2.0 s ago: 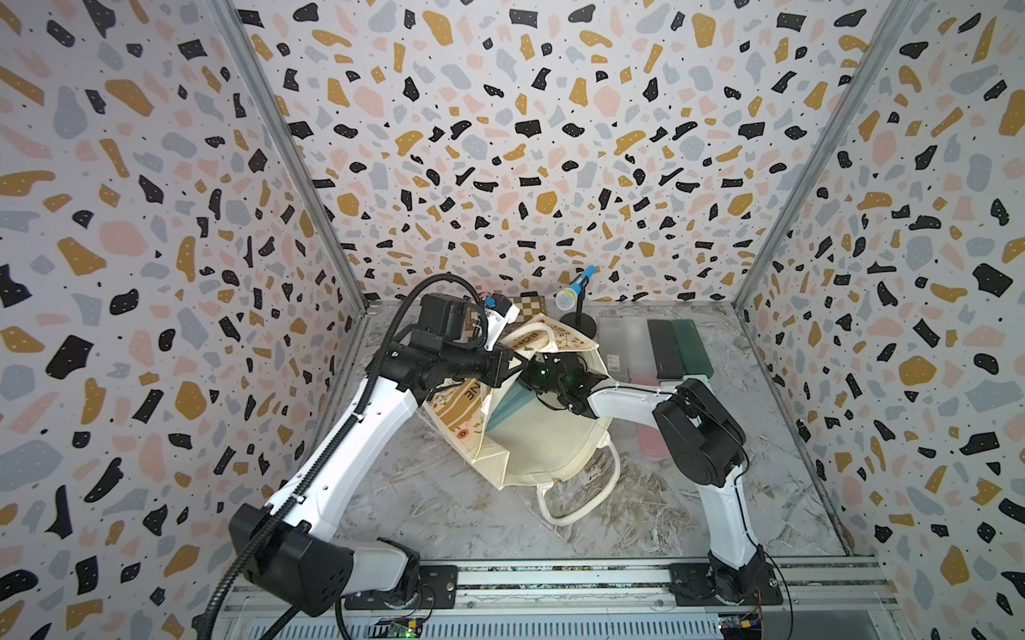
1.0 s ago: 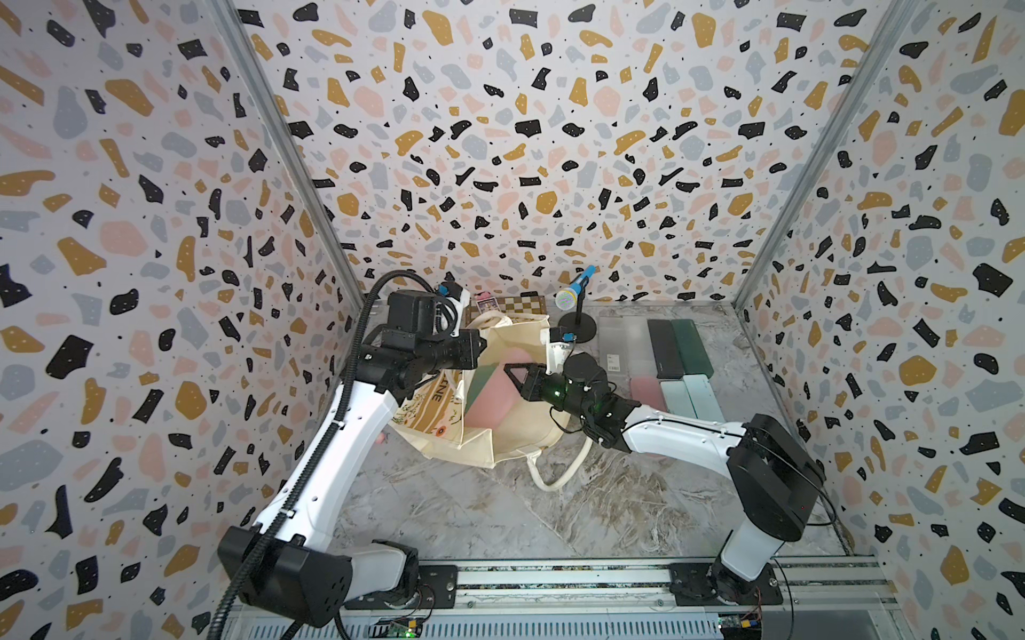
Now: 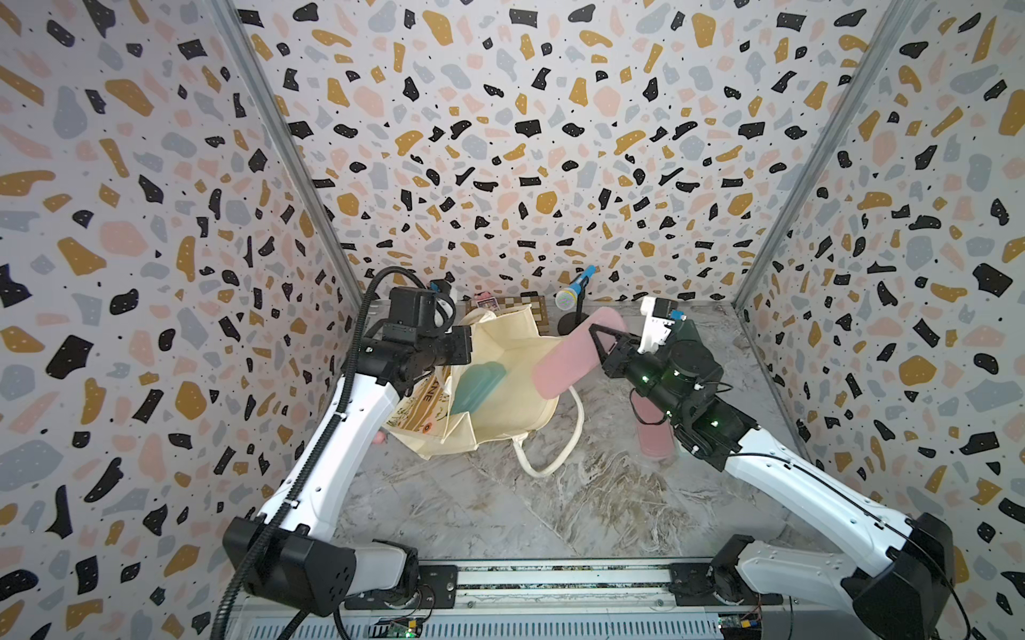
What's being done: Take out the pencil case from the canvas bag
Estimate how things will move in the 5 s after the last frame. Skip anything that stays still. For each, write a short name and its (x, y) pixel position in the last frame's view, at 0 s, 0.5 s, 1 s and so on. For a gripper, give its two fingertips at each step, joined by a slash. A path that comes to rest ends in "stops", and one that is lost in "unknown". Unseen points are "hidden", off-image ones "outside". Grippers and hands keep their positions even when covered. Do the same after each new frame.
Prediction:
cream canvas tote bag: (481, 392) (476, 390) (476, 395) (477, 405) (477, 406) (474, 405) (457, 398) (441, 398) stops
pink pencil case: (577, 352) (621, 368) (614, 405) (607, 422) (605, 426) (606, 428) (608, 431) (607, 431) (607, 429) (612, 424) (617, 419)
teal pencil case: (472, 390) (466, 391) (466, 395) (466, 400) (466, 402) (462, 401) (444, 398) (427, 398) (418, 398) (423, 397) (428, 395)
left gripper: (471, 341)/(469, 349) (466, 340)/(465, 348) (467, 340)/(466, 348) (466, 346)/(465, 354) (466, 347)/(464, 355) (461, 346)/(460, 354) (437, 342)/(438, 350) stops
right gripper: (591, 328)/(604, 360) (629, 341)/(640, 370) (612, 372)/(623, 386) (599, 383)/(608, 394) (596, 390)/(605, 399) (594, 397)/(603, 408) (586, 415)/(593, 430) (586, 427)/(593, 444) (592, 429)/(598, 447) (597, 422)/(601, 439) (602, 414)/(604, 432)

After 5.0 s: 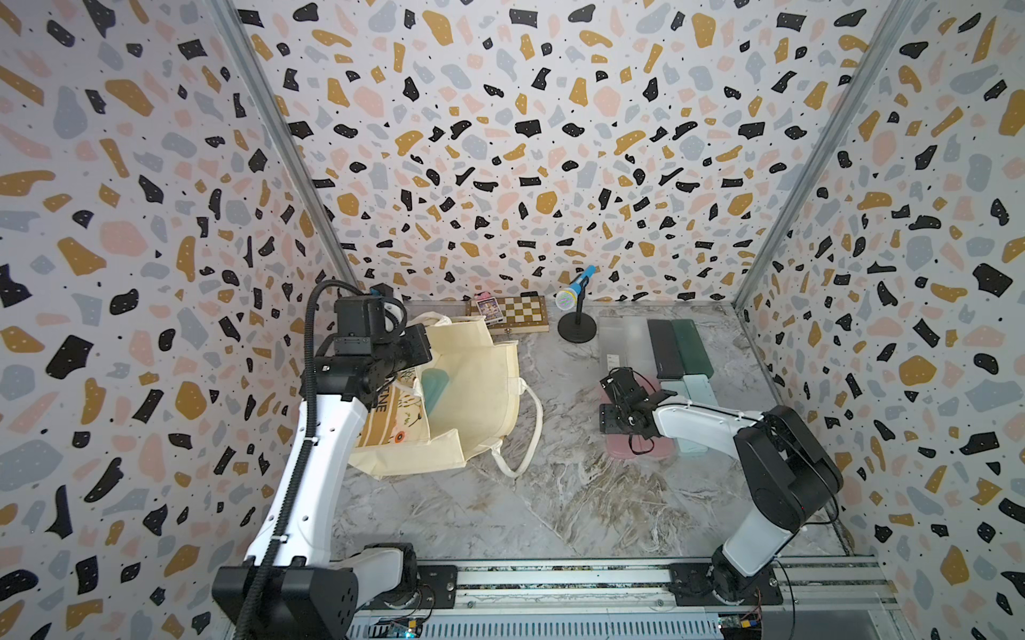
cream canvas tote bag: (442, 402) (460, 405) (479, 408) (483, 411) stops
teal pencil case: (428, 395) (449, 394) (471, 394) (476, 396) (481, 398) (484, 398) (485, 399) stops
left gripper: (429, 341)/(431, 349) (454, 342)/(455, 349) (479, 342)/(479, 349) (487, 345)/(486, 351) (494, 347)/(492, 354) stops
right gripper: (602, 414)/(604, 432) (595, 405)/(603, 429) (588, 395)/(602, 426) (545, 422)/(562, 448) (509, 437)/(527, 459) (501, 405)/(512, 426) (490, 394)/(498, 413) (485, 390)/(493, 405) (484, 393)/(492, 407) (482, 406)/(497, 422) (491, 428)/(509, 446)

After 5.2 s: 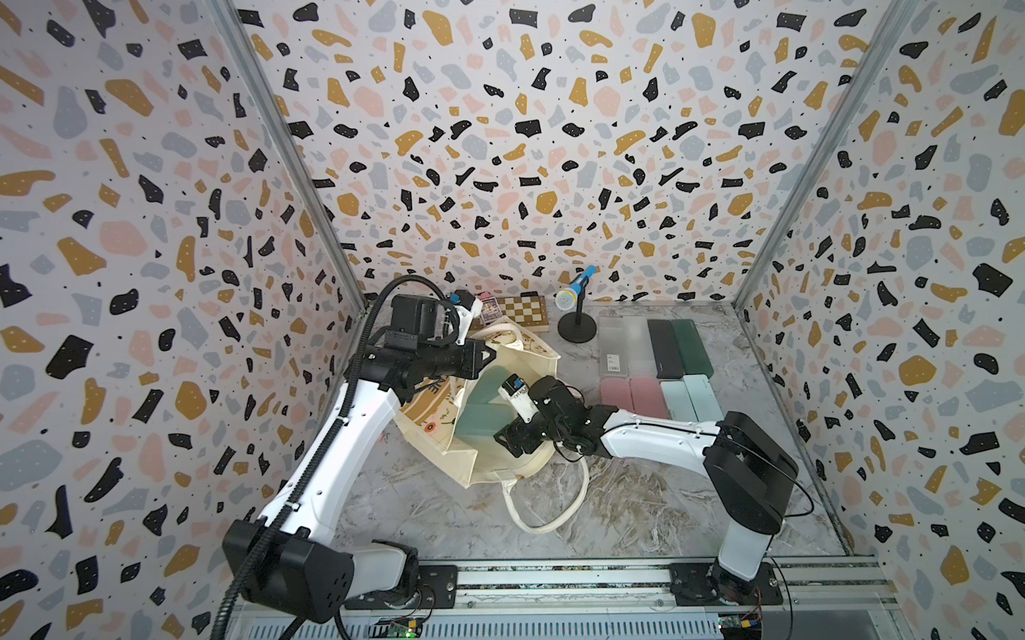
cream canvas tote bag: (487, 413) (489, 416) (488, 417) (487, 417) (487, 412) (487, 405) (493, 407) (495, 409) (485, 407) (466, 403) (442, 399)
teal pencil case: (487, 408) (487, 414) (487, 415) (487, 416) (493, 406) (500, 394) (505, 393) (511, 388) (521, 386) (533, 388) (557, 383)
teal pencil case: hidden hidden hidden hidden hidden (472, 416) (478, 415) (492, 421) (486, 420) (460, 410) (430, 402)
left gripper: (497, 352)/(495, 358) (500, 354)/(498, 360) (500, 354)/(498, 360) (500, 354)/(498, 360) (486, 351)/(485, 359) (469, 349)/(468, 357) (481, 348)/(480, 356) (478, 348)/(476, 356) (466, 346)/(465, 354) (454, 343)/(453, 351) (431, 336)/(432, 344)
right gripper: (495, 437)/(514, 456) (489, 432)/(511, 448) (491, 436)/(512, 450) (493, 439)/(512, 452) (505, 432)/(523, 449) (519, 422)/(536, 445) (521, 422)/(539, 444) (528, 421)/(547, 444) (537, 424)/(558, 448) (547, 428)/(566, 454) (565, 423)/(580, 450)

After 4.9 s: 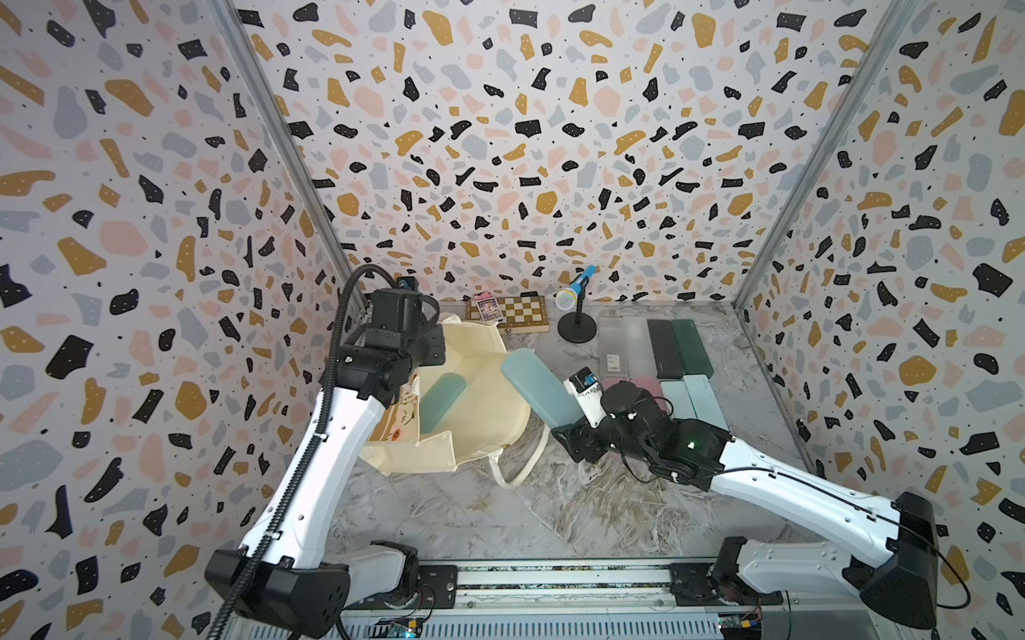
cream canvas tote bag: (450, 400) (432, 395) (433, 393) (435, 394) (437, 395) (458, 401) (487, 409) (491, 412) (490, 408) stops
teal pencil case: (543, 390) (575, 372) (579, 367) stops
teal pencil case: (439, 402) (418, 399) (420, 397) (427, 397) (430, 397) (454, 397) (484, 400) (489, 401) (486, 399) (480, 393) (479, 392)
left gripper: (444, 341)/(444, 349) (414, 327)/(417, 335) (411, 326)/(414, 334) (410, 328)/(413, 336) (413, 328)/(416, 336) (444, 330)/(445, 337) (485, 334)/(483, 341) (496, 340)/(495, 347) (493, 339)/(492, 345) (486, 337)/(485, 344) (484, 336)/(482, 343)
right gripper: (554, 432)/(573, 459) (570, 396)/(575, 418) (567, 378)/(566, 396) (567, 367)/(565, 385) (566, 362)/(564, 380) (581, 373)/(585, 397) (581, 400)/(598, 430) (514, 448)/(544, 472) (502, 438)/(524, 460) (499, 416)/(512, 437) (496, 405)/(505, 426)

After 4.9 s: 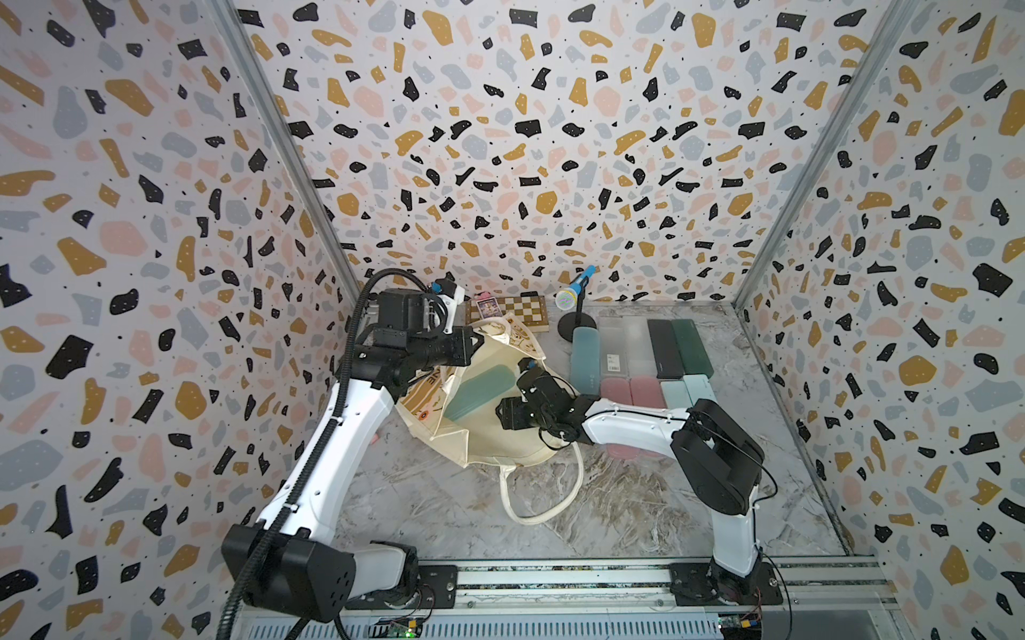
cream canvas tote bag: (487, 402) (487, 398) (491, 392) (494, 386) (498, 380) (502, 380) (506, 379) (509, 377) (508, 374) (512, 380) (517, 389)
teal pencil case: (479, 392) (479, 390) (478, 387) (480, 383) (485, 378) stops
right gripper: (497, 408)/(506, 429) (493, 389)/(497, 406) (488, 377)/(494, 391) (486, 363)/(496, 376) (489, 352)/(499, 365) (492, 353)/(502, 366) (492, 348)/(499, 362) (492, 344)/(497, 359) (496, 345)/(500, 361) (500, 349)/(503, 367) (503, 351)/(507, 373)

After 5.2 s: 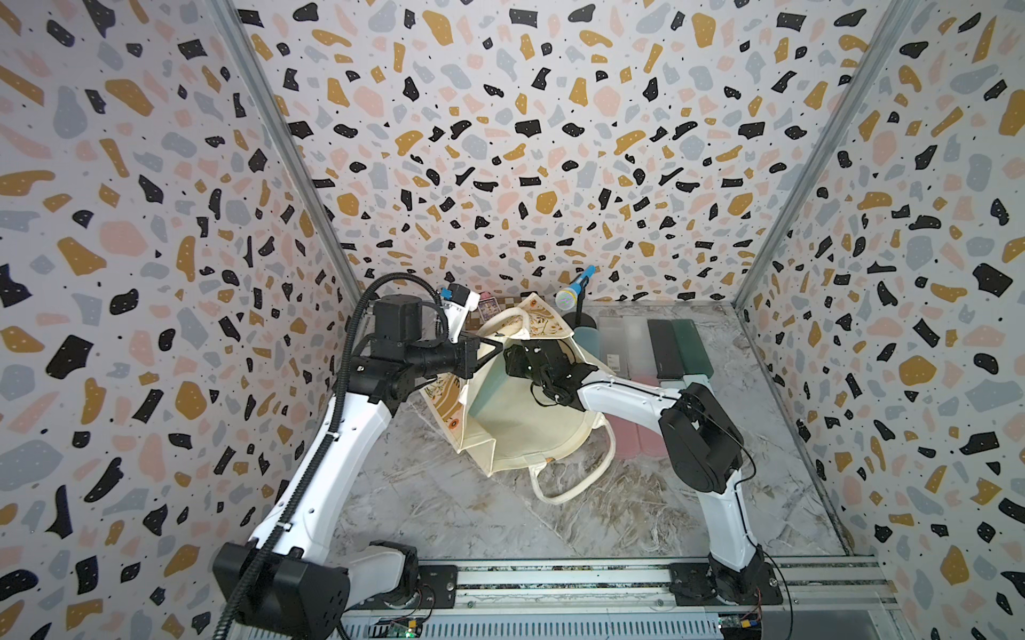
cream canvas tote bag: (519, 392) (516, 388) (502, 386) (480, 385) (466, 380) (452, 384) (449, 398) (450, 398) (439, 398) (425, 397) (420, 398)
teal pencil case: (492, 379) (490, 380) (493, 378) (507, 370) (564, 355) (592, 386) (587, 425) (591, 431) (590, 438) stops
left gripper: (503, 344)/(501, 350) (490, 337)/(488, 344) (476, 335)/(474, 341) (459, 336)/(458, 343) (432, 337)/(434, 345) (419, 333)/(422, 341) (426, 333)/(428, 341) (430, 332)/(431, 340) (416, 333)/(418, 341) (397, 335)/(400, 343) (394, 338)/(397, 346)
right gripper: (505, 352)/(508, 374) (495, 352)/(502, 380) (493, 350)/(507, 384) (507, 344)/(527, 383) (573, 328)/(588, 367) (593, 353)/(605, 380) (578, 388)/(591, 400) (576, 392)/(587, 402) (569, 406)/(579, 420) (561, 422)/(570, 441) (559, 427)/(569, 446)

